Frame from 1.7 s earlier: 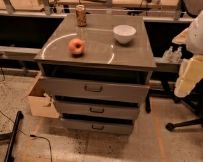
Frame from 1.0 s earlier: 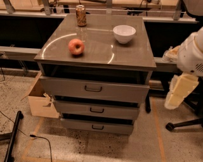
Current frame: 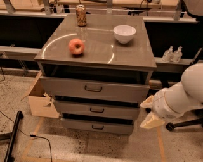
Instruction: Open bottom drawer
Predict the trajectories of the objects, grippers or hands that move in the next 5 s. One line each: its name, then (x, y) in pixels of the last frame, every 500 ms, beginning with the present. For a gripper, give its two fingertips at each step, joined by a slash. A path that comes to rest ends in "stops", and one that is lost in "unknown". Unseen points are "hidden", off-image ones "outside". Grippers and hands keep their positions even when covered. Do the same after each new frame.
robot gripper with yellow fingers: (141, 105)/(142, 126) (136, 109)/(139, 149) (134, 109)/(138, 157) (131, 110)/(132, 155) (121, 111)/(116, 151) (115, 110)/(108, 145) (113, 113)/(106, 145) (109, 116)/(103, 147) (110, 118)/(105, 149) (116, 123)/(110, 153) (120, 128)/(114, 157)

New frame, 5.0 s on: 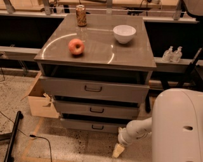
grey bottom drawer with black handle: (97, 124) (97, 124) (97, 124) (97, 124) (97, 124) (97, 124) (97, 124) (97, 124) (97, 128) (96, 133) (96, 134)
robot gripper with yellow fingers: (120, 128)/(114, 157) (119, 127)/(114, 156) (120, 127)/(116, 155) (121, 127)/(117, 155) (120, 125)/(116, 152) (118, 123)/(116, 148) (118, 122)/(116, 146) (118, 123)/(116, 142) (117, 129)/(116, 141) (116, 135)/(115, 140) (115, 136)/(114, 138)

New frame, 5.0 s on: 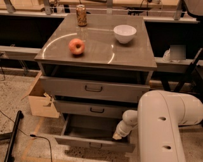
grey bottom drawer with black handle: (96, 134) (96, 134) (96, 134) (96, 134) (96, 134) (96, 134) (96, 135) (95, 136) (95, 138) (95, 140) (94, 141)
robot gripper with yellow fingers: (115, 136)/(114, 138) (114, 136)/(113, 139) (113, 136)/(113, 138) (112, 135)/(112, 138) (112, 135)/(112, 138) (113, 136)/(113, 139) (114, 138)/(113, 141) (114, 140)/(113, 143) (112, 144)/(112, 147) (110, 149)/(110, 152) (110, 151)/(110, 153)

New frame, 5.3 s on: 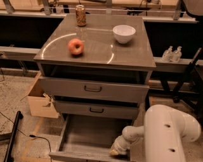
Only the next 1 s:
robot gripper with yellow fingers: (111, 150)/(111, 153) (120, 148)/(121, 150) (134, 146)/(134, 148)

